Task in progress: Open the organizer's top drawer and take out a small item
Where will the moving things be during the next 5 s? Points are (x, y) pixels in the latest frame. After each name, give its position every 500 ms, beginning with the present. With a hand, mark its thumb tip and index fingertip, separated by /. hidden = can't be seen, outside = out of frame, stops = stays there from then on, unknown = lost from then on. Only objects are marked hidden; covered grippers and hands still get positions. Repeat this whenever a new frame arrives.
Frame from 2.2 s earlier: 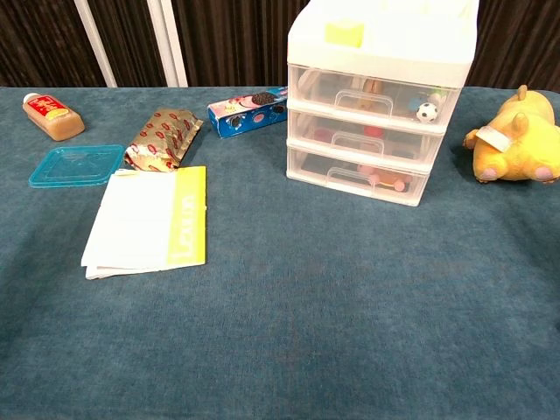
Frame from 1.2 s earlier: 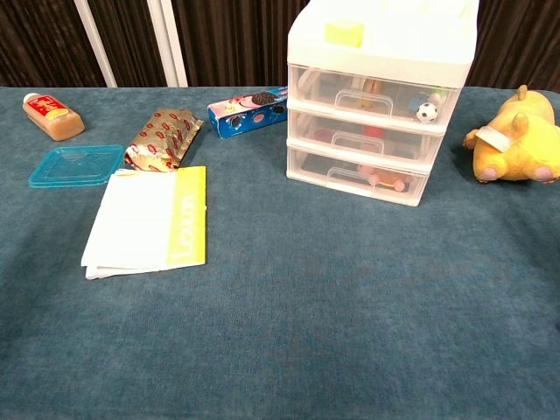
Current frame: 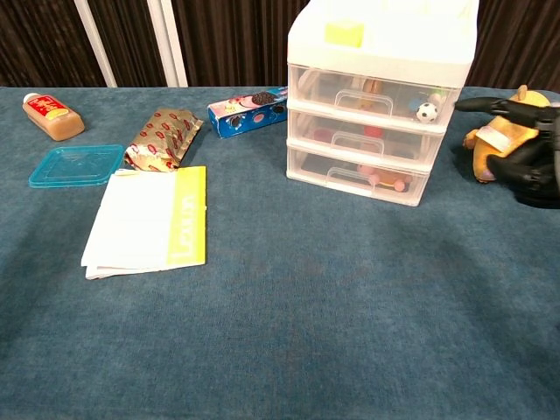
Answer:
black and silver robot hand: (489, 159)/(457, 105) (416, 157)/(397, 111) (374, 152)/(362, 113) (358, 143)/(350, 109) (357, 136)/(349, 105) (350, 131)/(342, 102) (345, 130)/(338, 103) (341, 128)/(335, 103) (339, 129)/(333, 103) (338, 136)/(330, 107) (337, 146)/(325, 114)

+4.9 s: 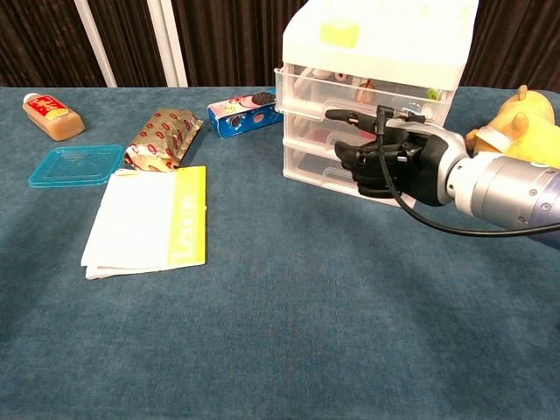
clear plastic top drawer: (365, 96) (362, 99) (363, 100) (363, 100) (363, 100) (363, 100) (363, 100) (363, 100) (363, 101) (362, 105) (361, 108)
small gold ball with red string: (366, 92) (364, 95) (364, 96) (364, 96) (364, 96) (364, 96) (364, 96) (364, 96) (364, 97) (362, 101) (361, 104)
black and silver robot hand: (338, 145)/(326, 114) (336, 149)/(322, 116) (342, 150)/(326, 119) (353, 154)/(334, 122) (371, 148)/(344, 111) (389, 122)/(354, 82) (384, 105)/(354, 77) (368, 102)/(340, 81) (366, 110)/(341, 91) (362, 113)/(338, 102) (364, 115)/(337, 108)

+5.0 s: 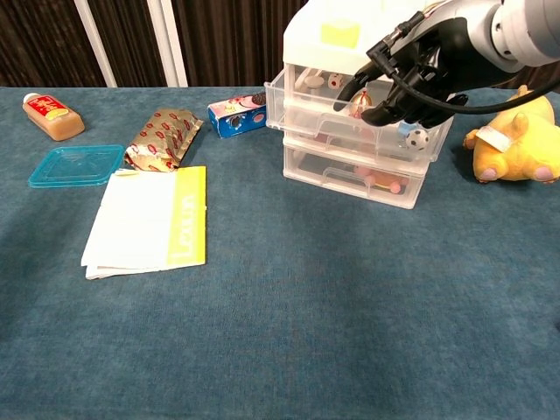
clear plastic top drawer: (361, 108) (357, 115) (356, 121) (355, 125) stops
small gold ball with red string: (361, 104) (357, 111) (355, 116) (354, 122) stops
black and silver robot hand: (364, 115)/(337, 108) (359, 124)/(330, 116) (359, 130)/(329, 123) (361, 136)/(329, 131) (362, 138)/(330, 135) (361, 140)/(329, 136) (361, 140)/(329, 136) (373, 121)/(344, 99) (388, 108)/(339, 53) (405, 108)/(341, 43) (404, 114)/(334, 54)

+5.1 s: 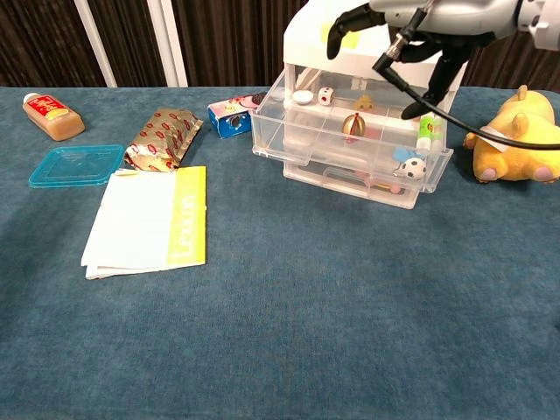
black and silver robot hand: (403, 115)/(332, 57) (387, 129)/(315, 78) (382, 144)/(310, 97) (379, 151)/(310, 106) (379, 154)/(311, 109) (381, 152)/(318, 110) (383, 146)/(331, 114) (383, 133)/(340, 111) (383, 133)/(346, 114) (378, 136)/(344, 118) (368, 133)/(341, 119)

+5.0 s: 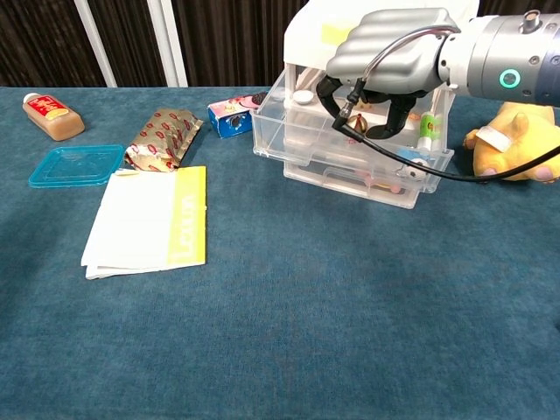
small gold ball with red string: (356, 126) (356, 126) (355, 126) (355, 127) (356, 129) (357, 124) (377, 92) (454, 49) (527, 81) (527, 163) (493, 212)
black and silver robot hand: (368, 133)/(341, 119) (366, 134)/(342, 121) (363, 134)/(340, 121) (362, 135)/(340, 123) (364, 136)/(341, 124) (364, 133)/(342, 119) (386, 102)/(362, 85) (467, 59)/(440, 41) (539, 91)/(513, 73) (539, 173)/(513, 156) (503, 223)/(481, 205)

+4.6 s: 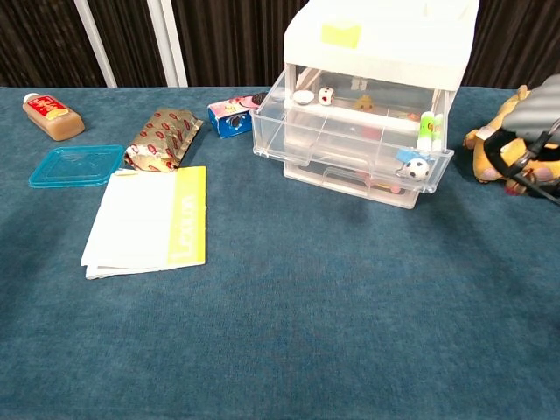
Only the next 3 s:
small gold ball with red string: (521, 179) (487, 220) (476, 237) stops
black and silver robot hand: (532, 190)/(507, 173) (495, 231)/(474, 213) (483, 249)/(462, 228) (488, 249)/(455, 223) (497, 242)/(454, 211) outside outside

